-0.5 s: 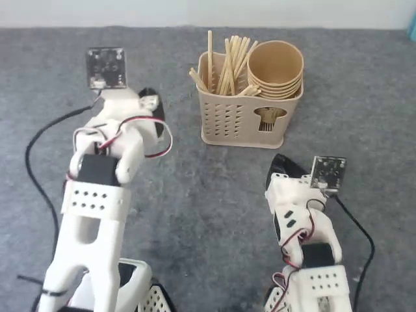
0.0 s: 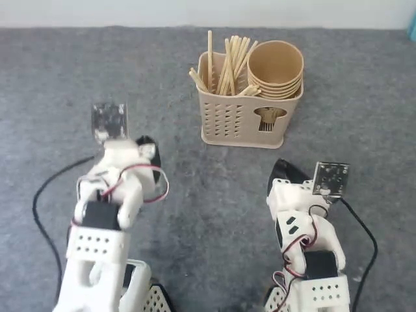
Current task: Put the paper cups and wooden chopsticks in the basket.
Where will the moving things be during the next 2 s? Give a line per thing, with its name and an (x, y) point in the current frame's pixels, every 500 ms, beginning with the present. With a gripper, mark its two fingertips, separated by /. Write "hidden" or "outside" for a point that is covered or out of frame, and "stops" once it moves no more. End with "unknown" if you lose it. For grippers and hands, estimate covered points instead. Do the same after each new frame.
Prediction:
left gripper: (143, 137)/(136, 140) (137, 159)/(131, 162) (141, 189)/(134, 191) (140, 203)/(134, 204) (140, 203)/(134, 204)
right gripper: (281, 159)/(277, 162) (263, 179)/(259, 183) (263, 205)/(258, 209) (267, 215)/(263, 219) (267, 215)/(263, 219)

